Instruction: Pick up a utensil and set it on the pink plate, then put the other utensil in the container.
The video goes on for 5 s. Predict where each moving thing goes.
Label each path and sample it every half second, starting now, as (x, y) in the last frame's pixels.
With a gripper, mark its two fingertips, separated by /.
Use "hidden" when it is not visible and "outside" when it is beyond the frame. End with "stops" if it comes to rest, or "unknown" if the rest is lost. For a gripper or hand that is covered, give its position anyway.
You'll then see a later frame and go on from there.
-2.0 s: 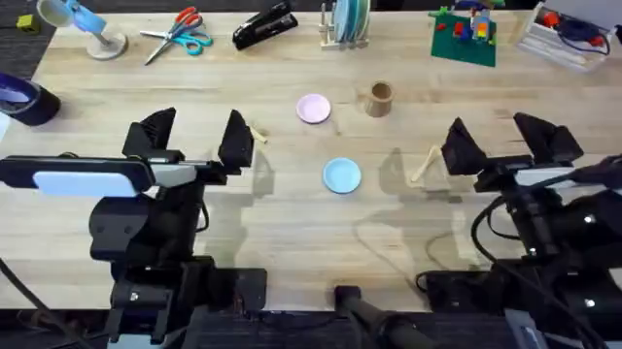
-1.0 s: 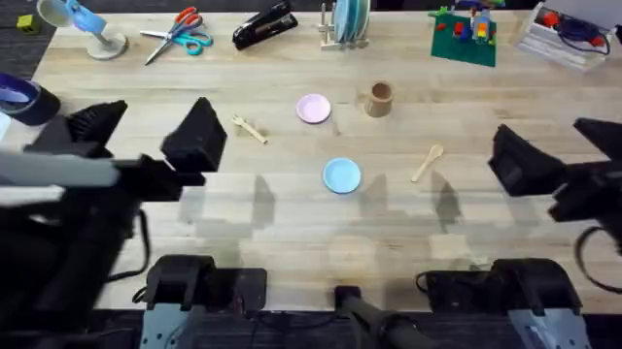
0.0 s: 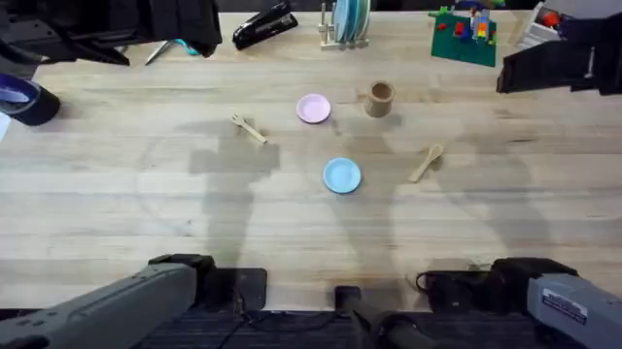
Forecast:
wooden fork: (250, 129) (250, 129) (250, 129) (250, 129) (250, 129) (250, 129) (251, 128) (253, 126) (252, 103) (289, 92) (307, 87)
robot's left gripper: (126, 57)/(199, 47) (128, 60)/(199, 42) (177, 99)/(227, 71) (210, 120)/(250, 93) (230, 134)/(264, 112) (233, 136)/(266, 114) (239, 133)/(260, 118) (250, 125)/(250, 125) (253, 104)/(253, 104) (291, 81)/(291, 81) (313, 71)/(313, 71)

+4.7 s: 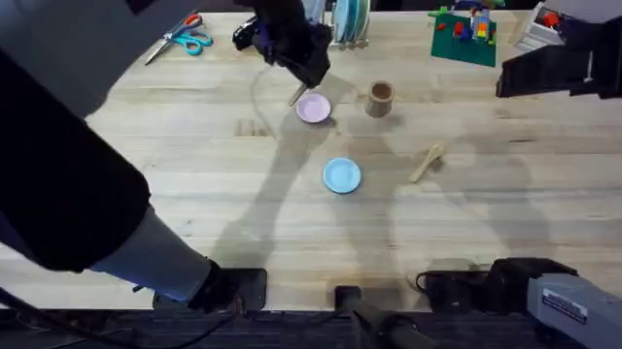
wooden fork: (304, 88) (309, 86) (312, 105) stops
robot's left gripper: (308, 80)/(308, 80) (314, 78)/(314, 78) (316, 98)/(316, 98) (315, 105)/(316, 105) (311, 103)/(319, 106) (306, 100)/(321, 106) (290, 68)/(332, 83) (258, 48)/(314, 69) (196, 81)/(266, 113) (152, 134)/(226, 172) (153, 141)/(226, 177)

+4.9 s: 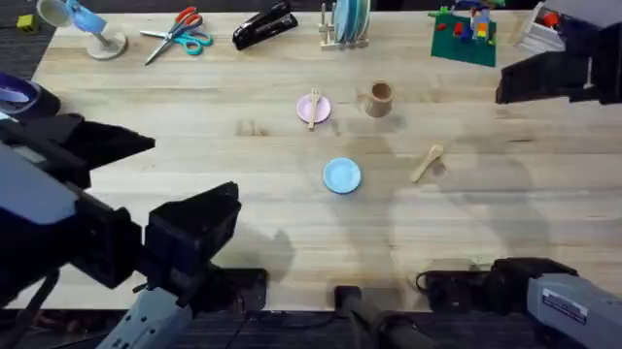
wooden spoon: (428, 163) (428, 163) (428, 163) (428, 163) (428, 163) (428, 163) (428, 163) (428, 163) (425, 160) (433, 129) (441, 99)
robot's right gripper: (504, 94)/(571, 93) (510, 98)/(570, 135) (480, 128)/(527, 165) (447, 138)/(485, 174) (423, 135)/(457, 168) (417, 139)/(450, 169) (415, 145)/(448, 174) (417, 147)/(446, 173) (428, 157)/(430, 159) (429, 156)/(429, 156) (448, 82)/(448, 82)

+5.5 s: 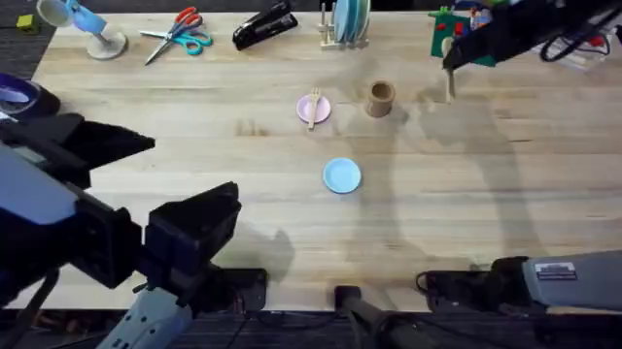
wooden spoon: (449, 68) (468, 32) (435, 27) (418, 36) (390, 49) (380, 68) (378, 80) (375, 85) stops
robot's right gripper: (448, 62)/(448, 62) (471, 23)/(471, 23) (438, 22)/(438, 22) (420, 33)/(420, 33) (389, 45)/(389, 45) (381, 64)/(381, 64) (378, 74)/(378, 74) (378, 83)/(378, 69) (385, 88)/(384, 59) (392, 84)/(394, 55) (415, 78)/(430, 60)

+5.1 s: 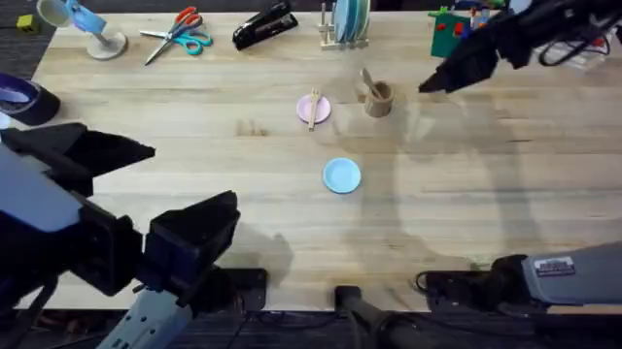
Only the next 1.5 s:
robot's right gripper: (421, 84)/(440, 65) (465, 104)/(505, 80) (484, 120)/(535, 92) (482, 136)/(536, 108)

